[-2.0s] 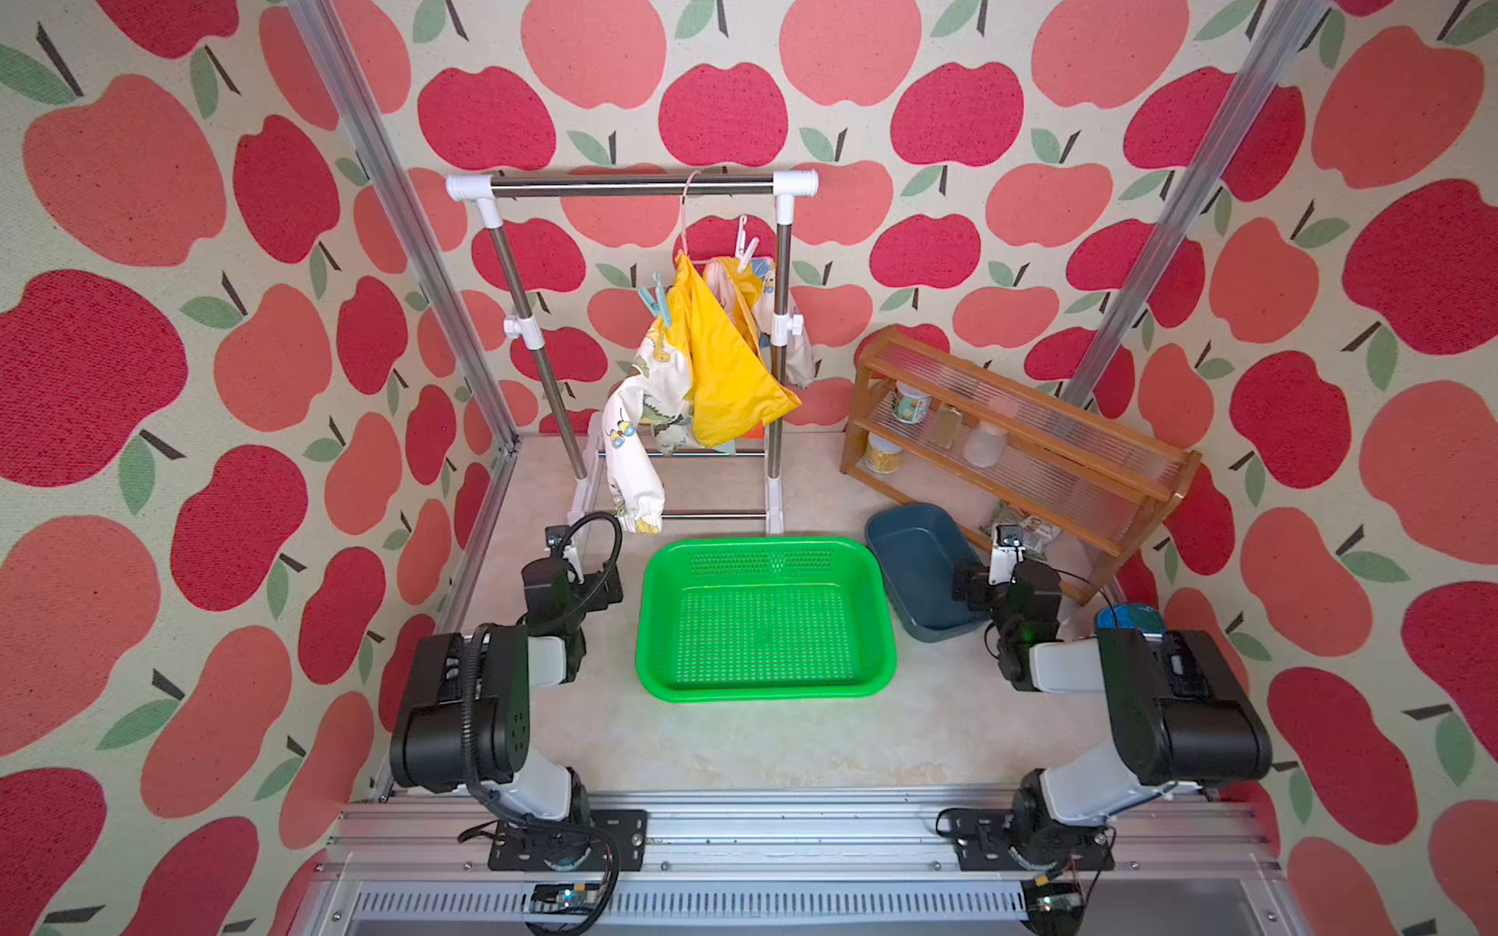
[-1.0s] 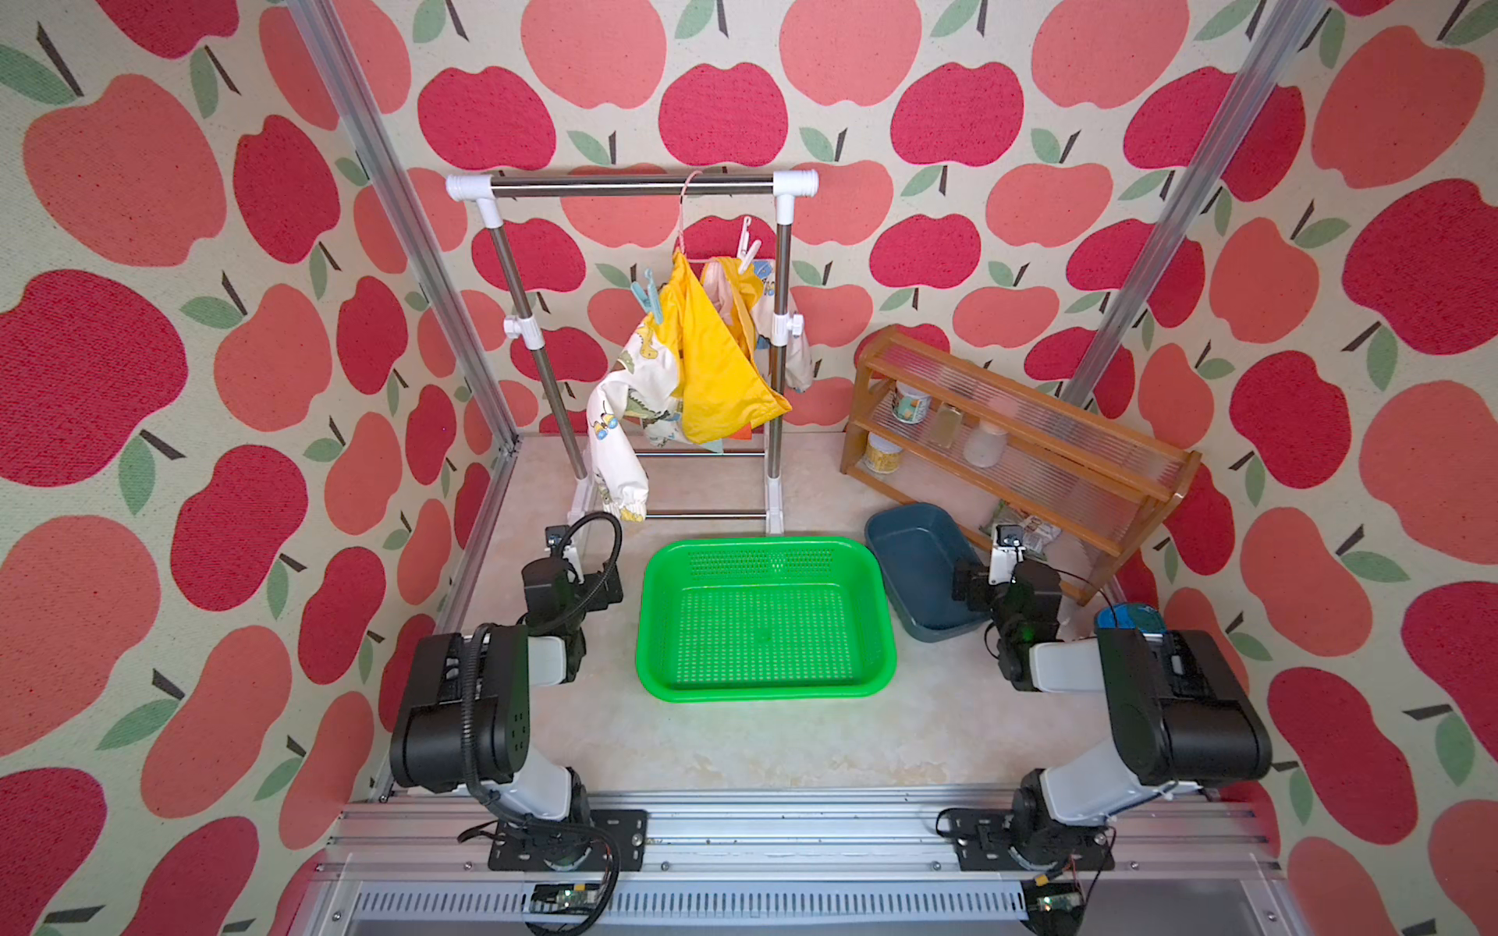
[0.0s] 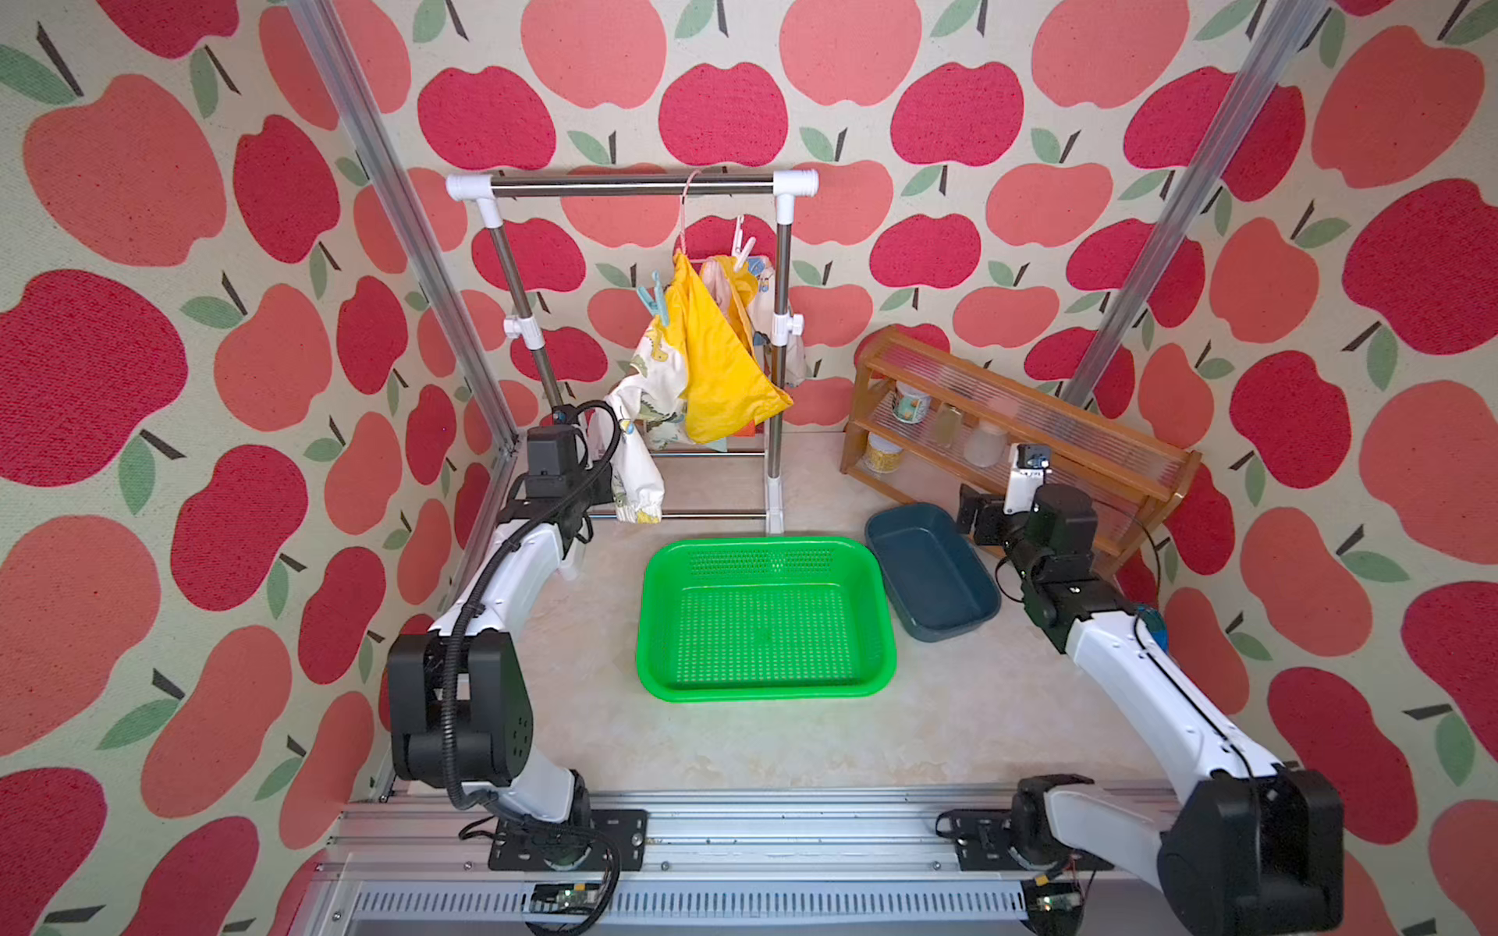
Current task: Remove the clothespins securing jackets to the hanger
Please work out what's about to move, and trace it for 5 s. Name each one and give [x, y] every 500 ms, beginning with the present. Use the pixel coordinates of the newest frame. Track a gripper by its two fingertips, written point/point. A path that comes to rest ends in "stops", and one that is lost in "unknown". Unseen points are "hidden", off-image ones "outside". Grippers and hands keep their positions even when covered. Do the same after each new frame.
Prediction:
yellow and white jacket: [702, 374] [719, 391] [727, 392] [715, 386] [700, 380] [704, 367] [716, 354] [728, 350] [695, 373] [648, 409] [643, 451]
pale pink hanger: [697, 257] [699, 262] [700, 264] [698, 264] [696, 261] [701, 255] [704, 249] [713, 248] [684, 265] [643, 294] [640, 336]
white clothespin: [740, 248] [705, 248] [692, 245] [711, 246] [738, 248] [754, 245] [756, 228] [761, 228] [729, 246] [685, 274] [687, 314]
light blue clothespin: [655, 302] [692, 307] [704, 309] [683, 307] [660, 303] [651, 297] [661, 297] [667, 298] hidden hidden hidden
robot's left gripper: [575, 475]/[630, 466] [649, 505]/[704, 483] [630, 529]/[685, 493] [535, 459]/[598, 432] [589, 336]/[640, 336] [633, 356]/[660, 356] [651, 348]/[658, 348] [663, 345]/[666, 345] [636, 325]/[640, 325] [593, 383]/[597, 383] [580, 441]/[584, 442]
robot's right gripper: [963, 488]/[1028, 489] [862, 463]/[911, 477] [814, 453]/[857, 463] [796, 361]/[838, 357] [792, 384]/[840, 378] [818, 392]/[867, 387] [833, 389]/[883, 386] [837, 389]/[887, 384] [834, 389]/[884, 384] [830, 386]/[879, 380] [834, 371]/[883, 360]

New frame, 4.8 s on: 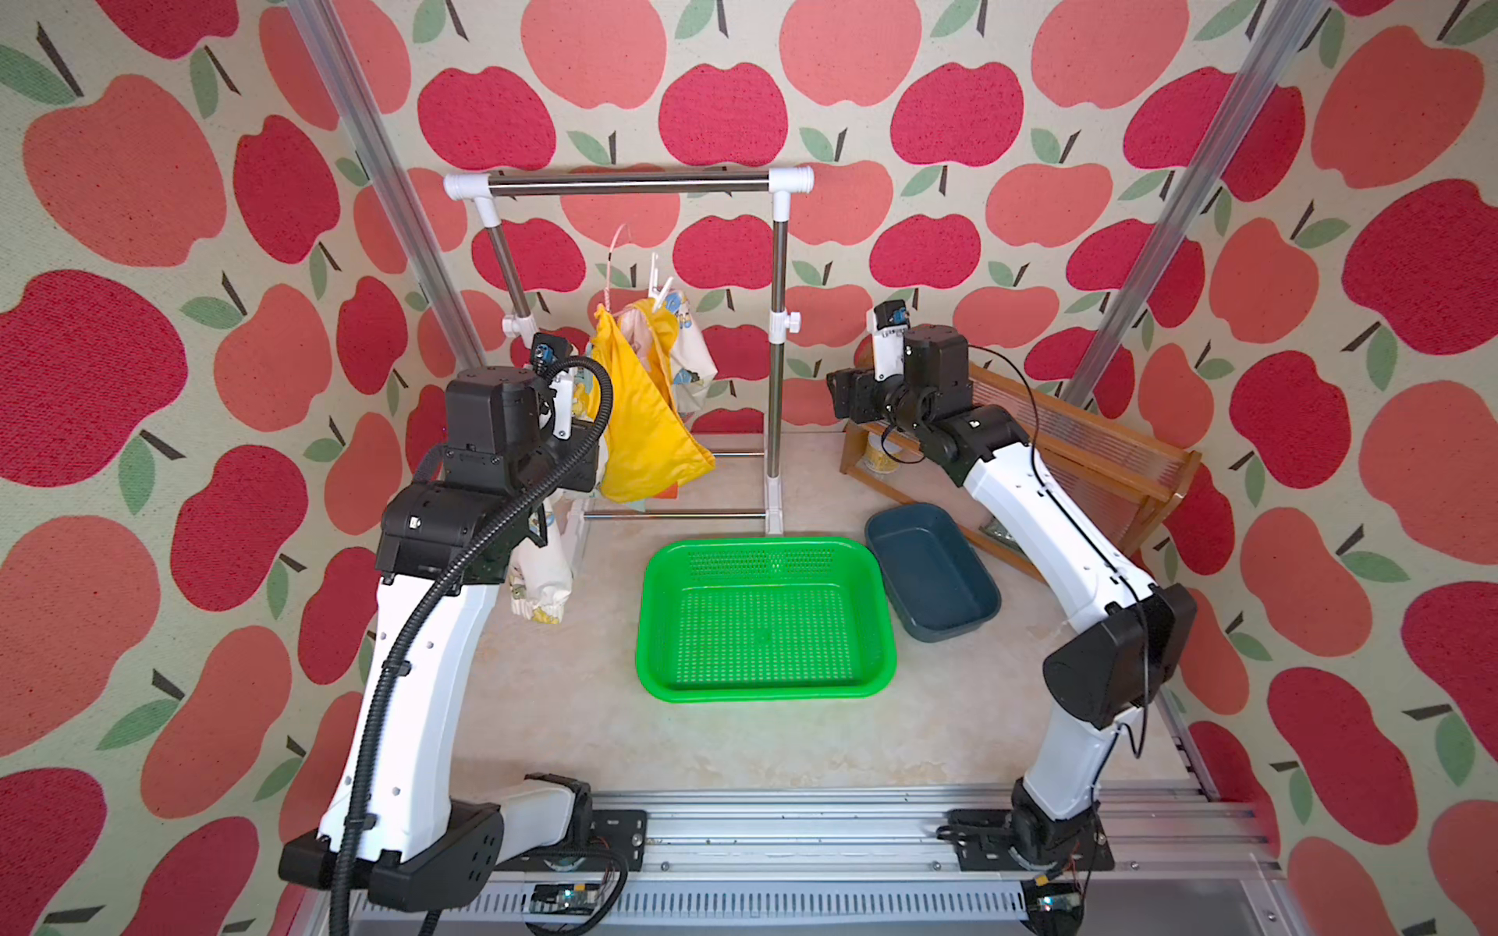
yellow and white jacket: [620, 431] [677, 481] [716, 503] [751, 509] [761, 520] [763, 528] [763, 526] [765, 526] [761, 517] [760, 509] [758, 504]
pale pink hanger: [618, 311] [672, 374] [725, 407] [763, 419] [774, 431] [777, 439] [775, 435] [775, 434] [770, 425] [765, 416] [763, 411]
white clothespin: [658, 290] [732, 351] [788, 391] [837, 407] [855, 423] [861, 433] [859, 427] [861, 424] [860, 419] [858, 413] [855, 407]
light blue clothespin: hidden [625, 419] [668, 434] [703, 443] [712, 451] [713, 455] [709, 451] [709, 448] [703, 439] [697, 431] [695, 428]
robot's left gripper: [573, 424]/[577, 425] [596, 469]/[600, 471] [649, 485]/[652, 486] [687, 493]/[689, 495] [694, 495]/[696, 497] [692, 501]/[693, 503] [690, 499]/[691, 500] [690, 497]/[692, 499] [683, 488]/[685, 489] [682, 483]/[683, 484] [678, 477]/[679, 478]
robot's right gripper: [829, 377]/[878, 369] [855, 357]/[908, 342] [877, 356]/[935, 340] [895, 373]/[956, 357] [889, 396]/[935, 375] [869, 421]/[902, 404] [855, 425]/[870, 413] [852, 429]/[859, 421] [854, 425]/[855, 418] [855, 419]/[855, 411] [848, 413]/[848, 405]

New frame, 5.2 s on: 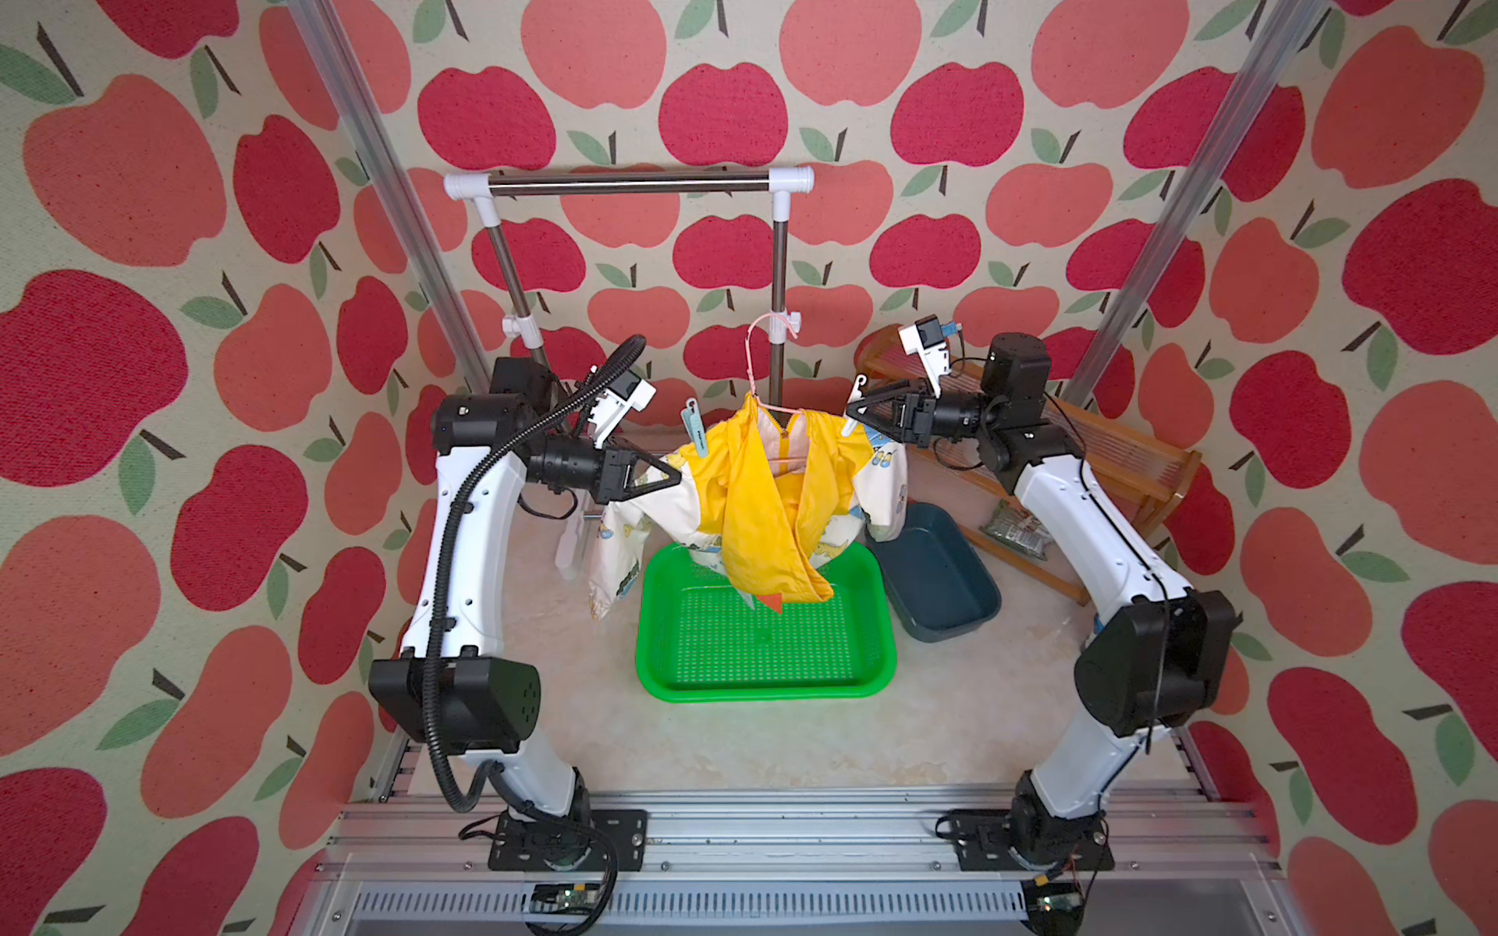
pale pink hanger: [763, 409] [775, 419] [772, 428] [764, 415] [763, 406] [767, 408] [775, 421] [780, 428] [782, 426] stops
white clothespin: [854, 405] [859, 393] [887, 402] [899, 468] [899, 542] [900, 569] [901, 569] [901, 569] hidden [901, 569] hidden
light blue clothespin: [695, 428] [709, 435] [712, 438] [703, 427] [701, 419] [704, 421] [711, 431] [715, 435] [716, 435] [721, 436] [728, 440]
robot's right gripper: [846, 410]/[847, 404] [852, 393]/[854, 389] [880, 402]/[887, 399] [929, 495]/[940, 495] [912, 549]/[936, 553] [898, 479]/[934, 479] [840, 423]/[867, 408] [840, 438]/[861, 420] [848, 459]/[866, 439] [848, 464]/[868, 444] [836, 456]/[849, 439]

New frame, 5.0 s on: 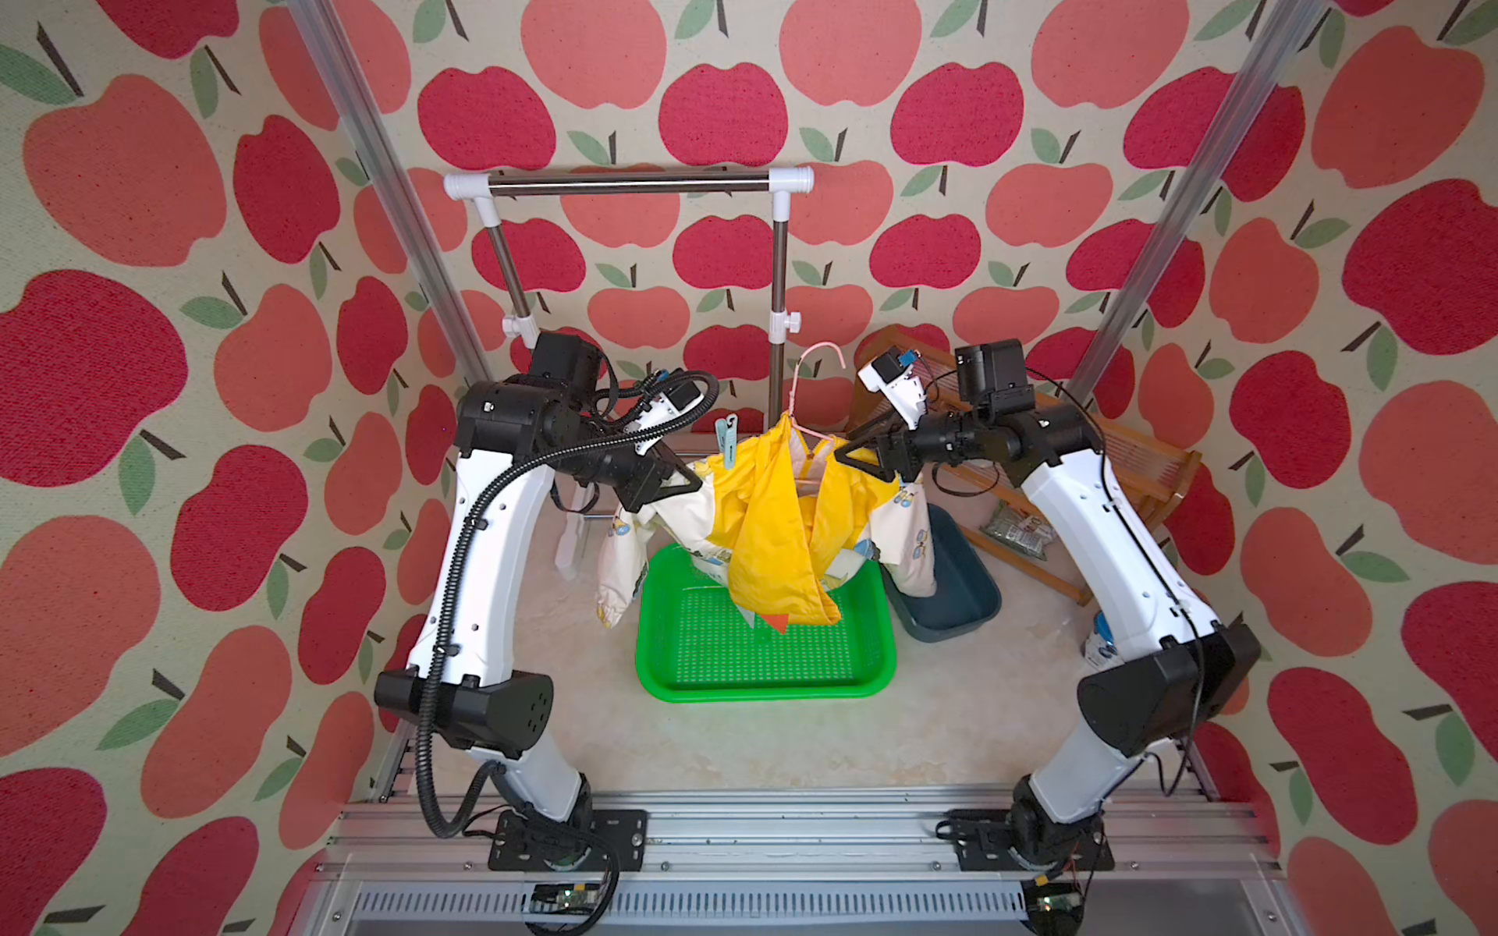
yellow and white jacket: [775, 522] [776, 529] [807, 547] [821, 548] [823, 538] [822, 534] [823, 534] [824, 537] [805, 568] [801, 602] [801, 612]
pale pink hanger: [791, 433] [777, 433] [787, 453] [790, 456] [789, 446] [785, 443] [782, 442] [784, 446] [752, 484] [748, 531] [751, 553]
light blue clothespin: [728, 440] [713, 437] [725, 454] [729, 456] [726, 449] [726, 445] [724, 445] [699, 417] [674, 404] [697, 406] [755, 415]
robot's left gripper: [697, 483]/[699, 485] [686, 472]/[690, 476] [679, 488]/[703, 504] [682, 473]/[707, 487] [700, 436]/[716, 450] [716, 435]/[729, 447] [732, 436]/[733, 438] [709, 405]/[713, 408] [675, 389]/[680, 393] [688, 390]/[693, 395] [774, 398]/[779, 402]
robot's right gripper: [836, 456]/[849, 439] [831, 459]/[833, 456] [842, 499]/[844, 496] [838, 483]/[840, 481] [845, 475]/[847, 473] [842, 469]/[843, 468] [841, 465]/[842, 463] [841, 467]/[842, 466] [803, 494]/[804, 493] [783, 556]/[791, 548] [831, 474]/[858, 454]

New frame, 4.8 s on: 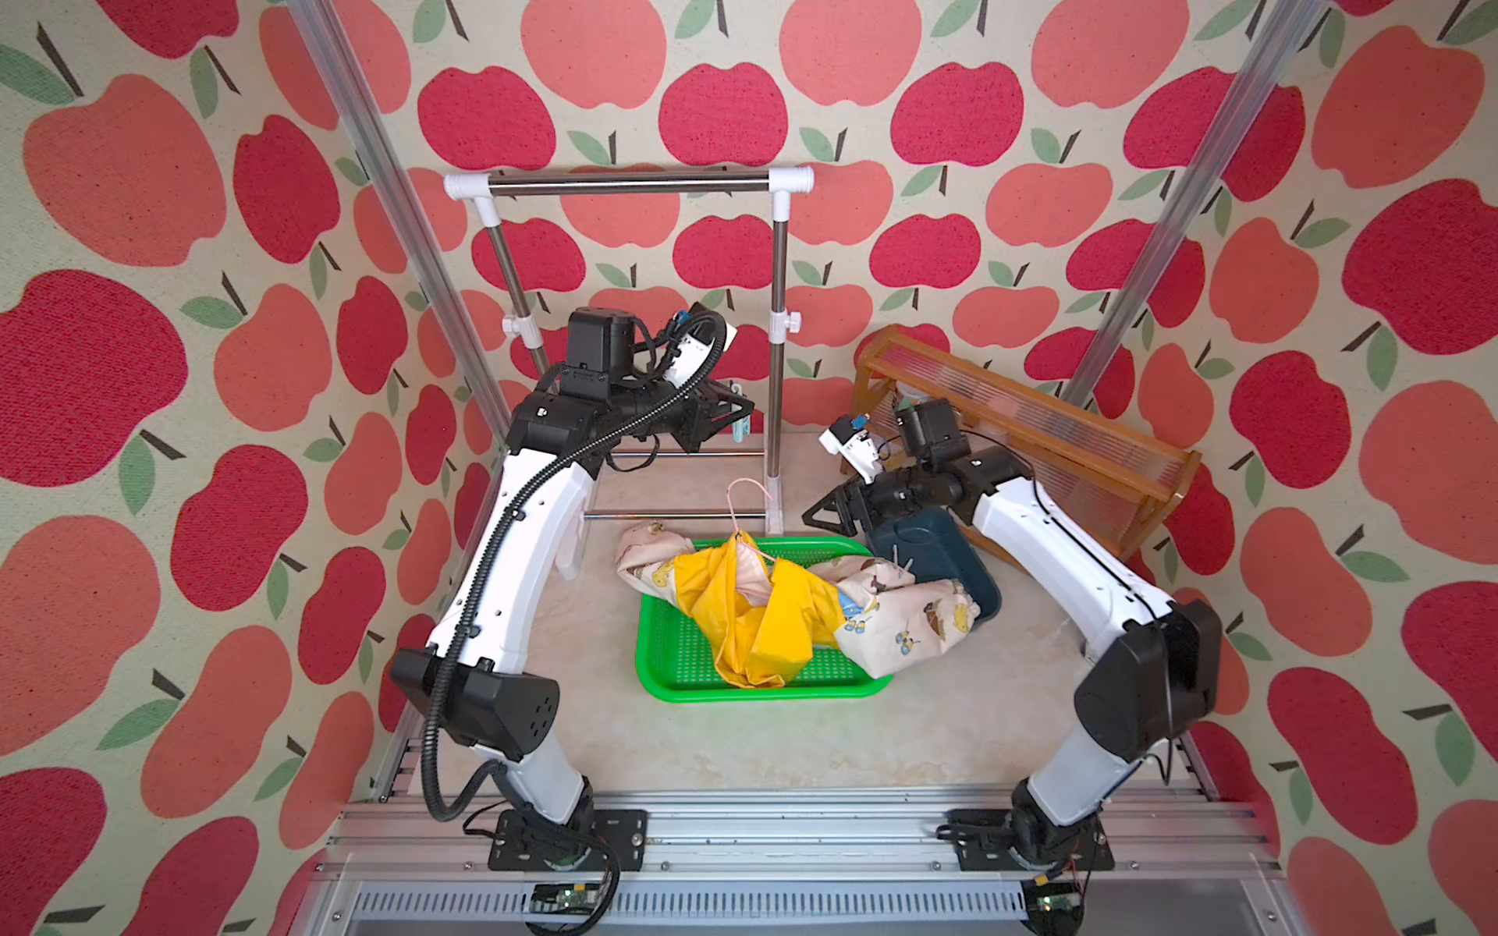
light blue clothespin: [740, 414] [779, 416] [818, 418] [854, 433] [888, 456] [904, 504] [903, 530] [898, 522] [892, 506] stops
robot's left gripper: [745, 401]/[749, 405] [811, 394]/[814, 396] [840, 408]/[843, 410] [845, 406]/[848, 408] [804, 405]/[835, 417] [741, 428]/[784, 453] [740, 476]/[781, 504] [748, 494]/[785, 524] [820, 460]/[852, 492] [850, 467]/[887, 494] [866, 478]/[901, 495]
robot's right gripper: [804, 519]/[823, 506] [827, 442]/[861, 419] [824, 433]/[860, 413] [835, 431]/[838, 429] [856, 445]/[860, 443] [916, 534]/[937, 532] [912, 532]/[955, 531] [907, 557]/[950, 559] [890, 523]/[930, 526] [894, 529]/[934, 533] [903, 527]/[944, 530]

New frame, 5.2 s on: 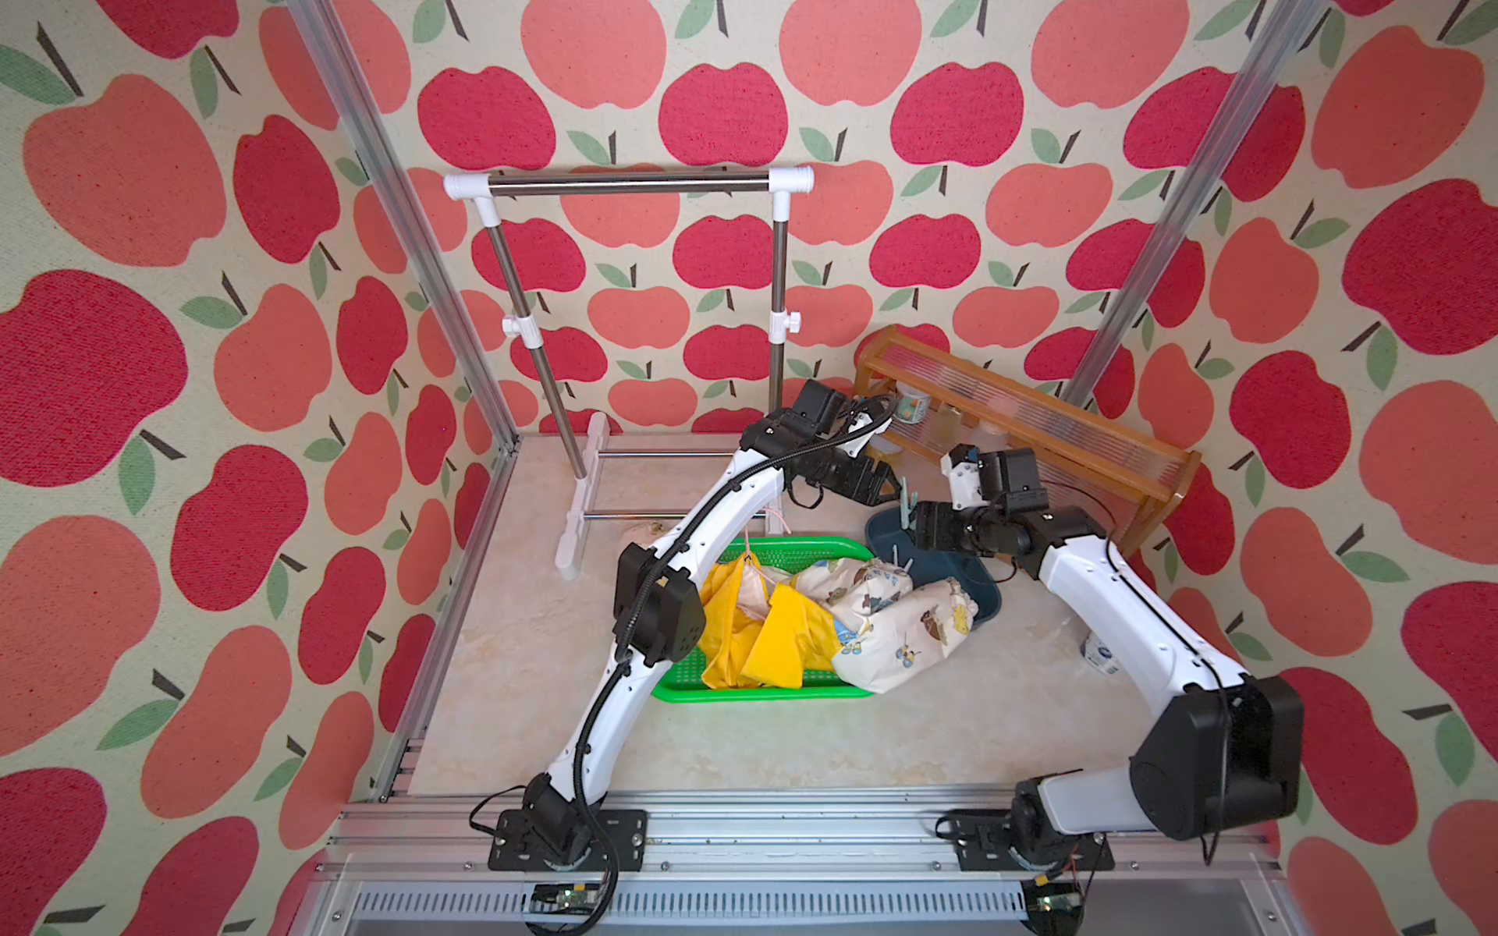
light blue clothespin: [906, 501] [908, 501] [903, 501] [903, 489] [908, 492] [919, 504] [899, 498] hidden hidden hidden [962, 597]
dark teal bin: [932, 571] [932, 571] [932, 571] [932, 571] [932, 571] [932, 571] [935, 573] [952, 583] [958, 588] stops
robot's left gripper: [870, 481]/[904, 494] [871, 489]/[902, 497] [886, 487]/[914, 492] [905, 481]/[916, 482] [912, 483]/[917, 484] [936, 502]/[941, 502] [873, 499]/[879, 500] [883, 510]/[890, 511] [934, 509]/[940, 513] [939, 544]/[961, 554] [910, 503]/[954, 525]
robot's right gripper: [903, 525]/[944, 528] [907, 521]/[947, 525] [899, 520]/[938, 524] [900, 504]/[938, 509] [900, 502]/[939, 507] [930, 524]/[977, 529] [918, 515]/[958, 510] [955, 513]/[1003, 510] [970, 517]/[1019, 517] [999, 507]/[1050, 512] [992, 510]/[1038, 519]

